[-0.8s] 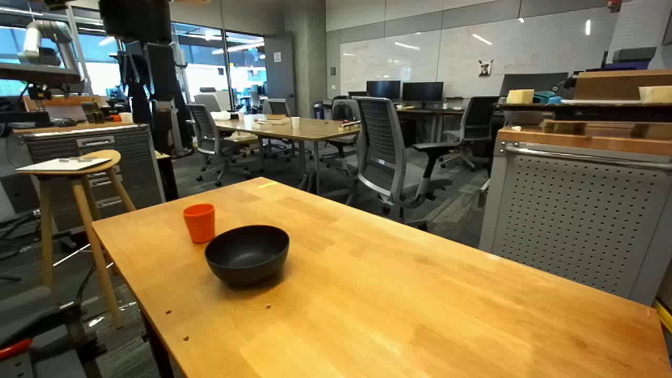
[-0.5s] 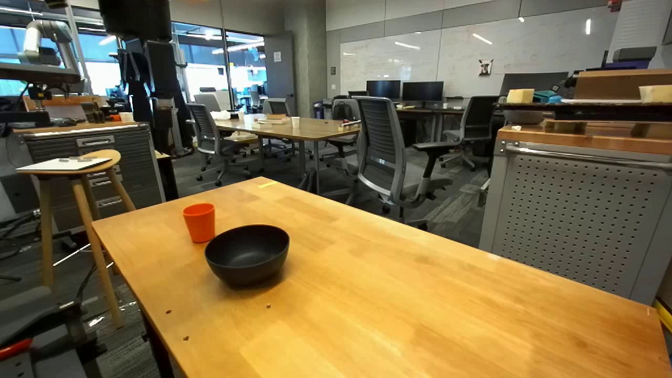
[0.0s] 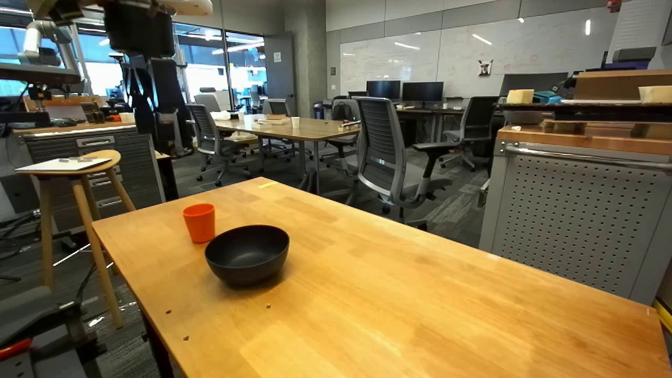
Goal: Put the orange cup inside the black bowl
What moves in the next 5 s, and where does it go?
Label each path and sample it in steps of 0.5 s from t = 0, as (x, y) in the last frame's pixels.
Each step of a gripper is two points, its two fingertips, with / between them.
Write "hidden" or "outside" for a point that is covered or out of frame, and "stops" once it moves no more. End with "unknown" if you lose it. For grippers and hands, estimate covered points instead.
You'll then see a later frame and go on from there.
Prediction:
orange cup: (200, 223) (201, 222) (202, 220) (203, 219) (210, 213) (213, 210) (214, 210) (213, 209) (210, 208) (218, 181) (244, 151)
gripper: (167, 139)/(147, 134) (164, 205)/(144, 193) (169, 221)/(146, 212) (190, 214)/(163, 211) (197, 205)/(170, 207) (189, 189)/(162, 192) (212, 189)/(187, 196) (220, 217)/(204, 222) (208, 225)/(206, 226) (216, 194)/(215, 194) (251, 153)/(250, 153)

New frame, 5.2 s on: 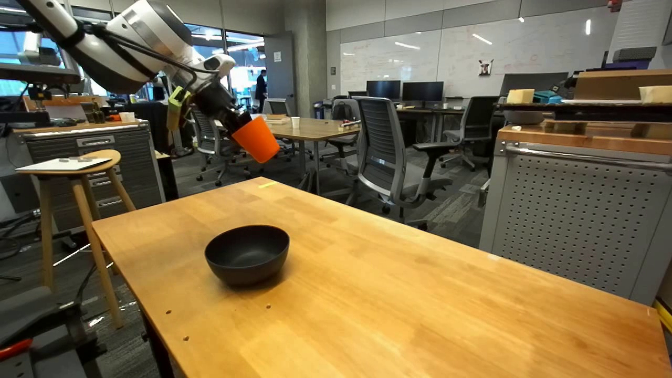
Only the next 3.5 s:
orange cup: (256, 141) (246, 179) (235, 218) (236, 244) (242, 254) stops
gripper: (264, 153)/(263, 154) (255, 205)/(254, 205) (234, 239)/(234, 238) (235, 248)/(235, 247) (235, 255)/(232, 250) (238, 236)/(228, 228) (221, 178)/(208, 174) unknown

